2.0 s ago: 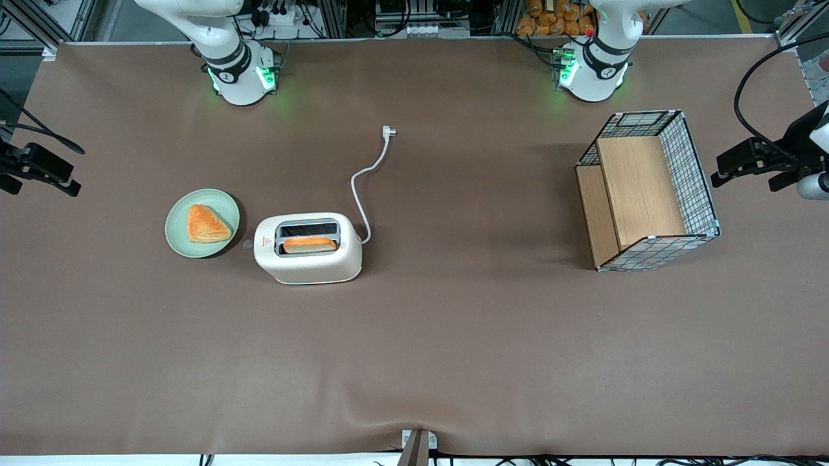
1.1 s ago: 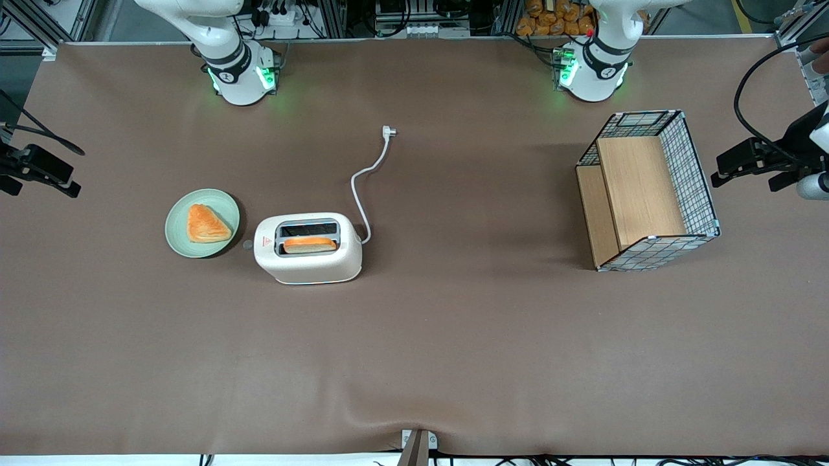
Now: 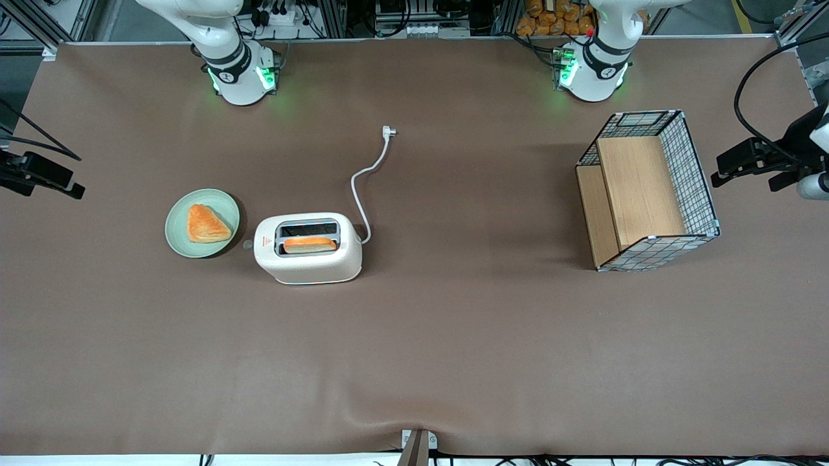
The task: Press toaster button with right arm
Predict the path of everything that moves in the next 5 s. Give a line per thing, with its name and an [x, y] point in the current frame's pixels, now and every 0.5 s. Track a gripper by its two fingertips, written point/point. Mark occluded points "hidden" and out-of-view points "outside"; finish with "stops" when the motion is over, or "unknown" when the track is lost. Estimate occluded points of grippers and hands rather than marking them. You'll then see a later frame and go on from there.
gripper: [35, 192]/[82, 194] [49, 187]/[94, 188] [69, 192]/[109, 193] [147, 191]/[151, 190] [184, 210]/[184, 210] [215, 223]/[215, 223] [233, 232]/[233, 232] [244, 238]/[244, 238] [247, 244]/[247, 244] [248, 245]/[248, 245] [253, 249]/[253, 249]

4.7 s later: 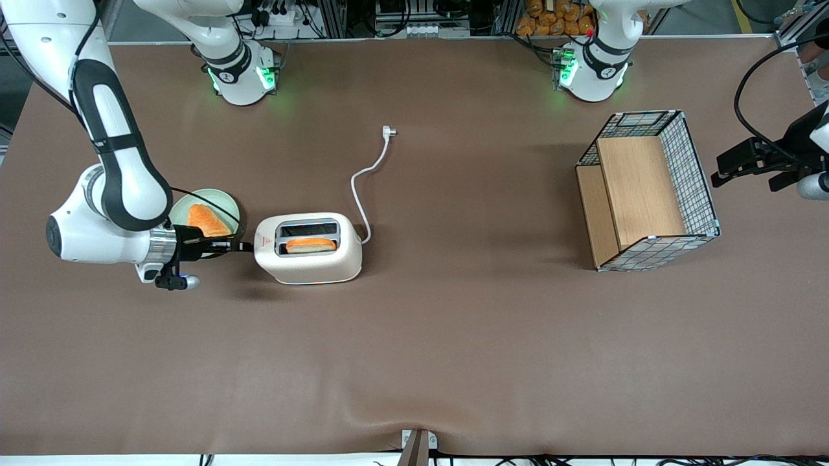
gripper: [250, 246]/[250, 246] [255, 251]/[255, 251] [255, 251]/[255, 251] [255, 251]/[255, 251] [254, 253]/[254, 253] [246, 262]/[246, 262] [228, 270]/[241, 267] [180, 280]/[206, 272] [133, 275]/[165, 261] [84, 244]/[129, 236] [37, 199]/[92, 193]

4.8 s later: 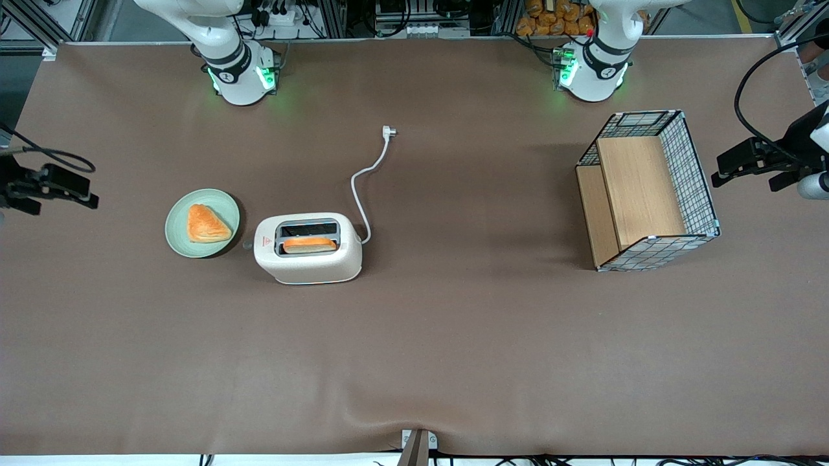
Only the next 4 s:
gripper: [43, 210]/[96, 203] [42, 181]/[97, 176] [46, 179]/[100, 174] [50, 184]/[104, 178] [47, 183]/[101, 178] [42, 183]/[96, 178] [37, 182]/[91, 178] [26, 181]/[81, 178] [18, 180]/[72, 179]

